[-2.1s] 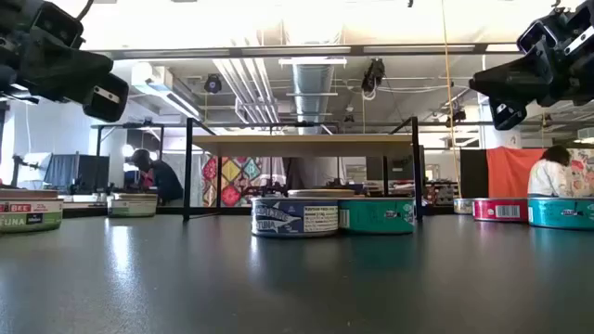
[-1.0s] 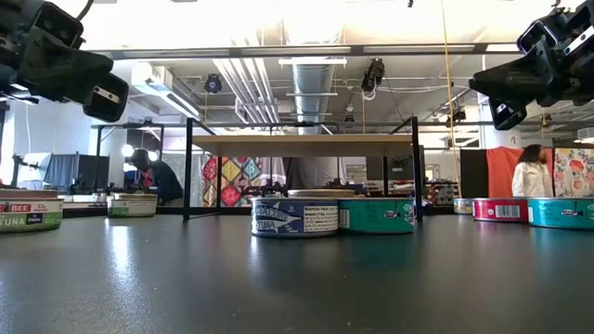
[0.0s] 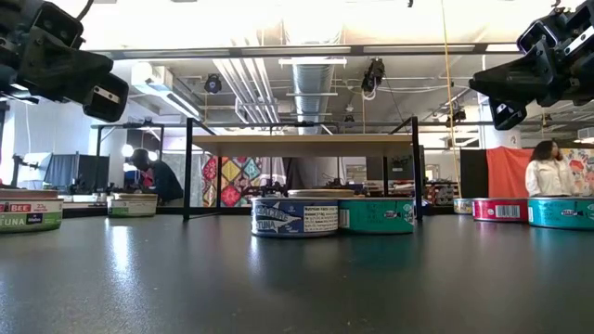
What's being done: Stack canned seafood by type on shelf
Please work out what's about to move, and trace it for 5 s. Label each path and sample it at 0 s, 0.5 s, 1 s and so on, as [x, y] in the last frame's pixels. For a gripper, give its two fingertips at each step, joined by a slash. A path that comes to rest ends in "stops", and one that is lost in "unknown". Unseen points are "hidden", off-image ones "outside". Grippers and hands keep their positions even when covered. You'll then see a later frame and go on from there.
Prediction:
left gripper: [112, 63]/[117, 115] [112, 63]/[117, 115] [112, 65]/[118, 110] [118, 74]/[122, 98] [118, 58]/[122, 94] [129, 15]/[124, 78] [161, 51]/[137, 99] [177, 104]/[148, 140] [187, 163]/[165, 182] [194, 222]/[212, 215] [233, 234]/[242, 220]
right gripper: [471, 83]/[498, 126] [471, 83]/[498, 126] [471, 83]/[498, 126] [471, 74]/[497, 120] [466, 52]/[490, 103] [439, 80]/[472, 110] [395, 99]/[426, 114] [352, 129]/[373, 122] [355, 175]/[368, 158] [385, 219]/[388, 206] [368, 213]/[364, 204]

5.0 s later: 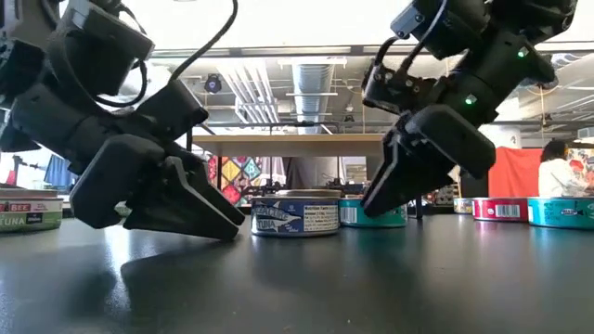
blue albacore tuna can: [295, 217] [295, 217] [284, 215] [273, 219] [282, 220] stops
left gripper: [233, 234]/[242, 220] [249, 233]/[257, 219] [213, 238]/[243, 225] [198, 226]/[226, 212] [253, 241]/[264, 219] [257, 240]/[263, 219] [259, 241]/[261, 219] [261, 241]/[261, 219] stops
right gripper: [368, 213]/[364, 204] [331, 231]/[330, 215] [333, 225]/[318, 211] [345, 230]/[334, 213] [339, 228]/[328, 213] [336, 229]/[326, 213] [333, 229]/[326, 213] [333, 230]/[327, 214] [337, 232]/[329, 215] [337, 232]/[329, 215] [346, 234]/[335, 219]

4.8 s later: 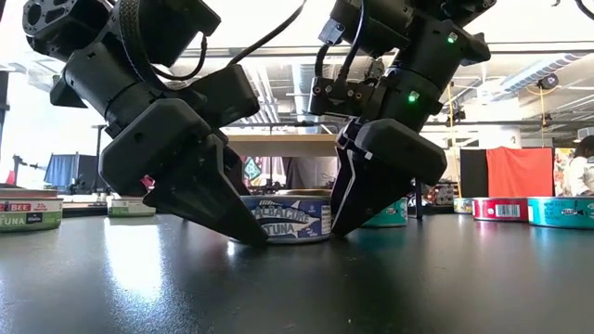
blue albacore tuna can: [279, 220] [280, 220] [277, 220] [283, 221] [289, 213] [271, 109] [288, 115] [305, 120] [310, 125] [308, 128] [306, 130]
left gripper: [265, 240]/[261, 219] [264, 241]/[262, 219] [263, 242]/[267, 219] [277, 242]/[272, 220] [291, 236]/[275, 212] [271, 118]/[245, 123] [291, 121]/[264, 126] [311, 124]/[282, 129] [317, 130]/[288, 133] [316, 133]/[287, 135] [315, 135]/[286, 136]
right gripper: [338, 233]/[329, 215] [359, 236]/[344, 224] [333, 230]/[316, 214] [342, 231]/[321, 215] [345, 216]/[328, 200] [367, 89]/[357, 80] [355, 78]/[343, 70] [344, 66]/[329, 60] [330, 70]/[318, 65] [317, 94]/[315, 89] [309, 103]/[314, 99]

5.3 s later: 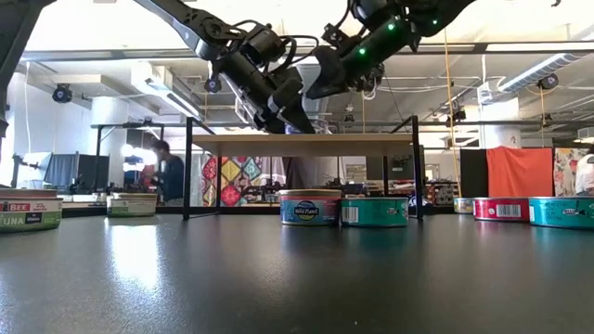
blue albacore tuna can: [305, 130] [303, 129] [301, 128] [299, 127] [297, 127] [295, 127] [311, 128] [333, 130] [360, 137] [366, 138] [367, 137]
left gripper: [315, 135]/[285, 136] [313, 134]/[283, 135] [309, 132]/[280, 134] [306, 131]/[276, 133] [303, 130]/[274, 133] [301, 131]/[273, 133] [291, 115]/[273, 121] [278, 86]/[264, 97] [258, 24]/[220, 33] [246, 27]/[206, 31] [233, 52]/[199, 41]
right gripper: [308, 96]/[314, 93] [277, 109]/[295, 106] [287, 110]/[297, 110] [297, 112]/[298, 115] [301, 113]/[299, 117] [302, 113]/[299, 117] [316, 119]/[316, 123] [335, 126]/[338, 130] [361, 135]/[365, 138] [366, 131]/[370, 131] [360, 109]/[365, 108]

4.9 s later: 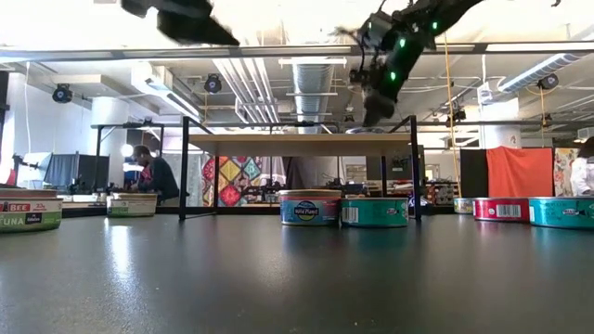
left gripper: [239, 44]/[200, 42] [215, 88]/[191, 47] [192, 137]/[175, 89] [145, 150]/[137, 96] outside outside outside outside outside outside [0, 91]/[34, 93]
right gripper: [365, 125]/[369, 123] [349, 75]/[354, 73] [361, 125]/[365, 124] [353, 102]/[357, 102] [339, 35]/[342, 37] [337, 22]/[340, 25] [331, 49]/[335, 51] [332, 44]/[336, 46] [331, 22]/[335, 26] [326, 13]/[330, 17] [332, 11]/[336, 15]

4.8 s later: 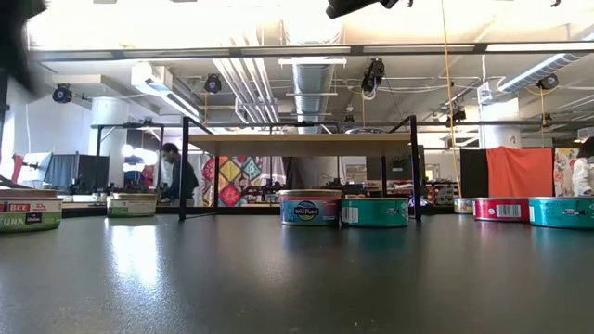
blue albacore tuna can: hidden hidden hidden [15, 238] [15, 238] [15, 238] [15, 238] [15, 238] [168, 236] [260, 234] [260, 234]
left gripper: [0, 91]/[34, 93] outside outside outside outside [112, 148]/[162, 113] outside outside outside [160, 125]/[200, 102] [95, 189]/[135, 147]
right gripper: [328, 12]/[331, 17] [338, 8]/[343, 13] [338, 9]/[343, 14] [338, 8]/[343, 13] [340, 12]/[345, 17] [341, 11]/[345, 17] [355, 25]/[360, 30] [348, 17]/[354, 22] [347, 14]/[353, 19] [354, 32]/[360, 23] [355, 112]/[366, 39]

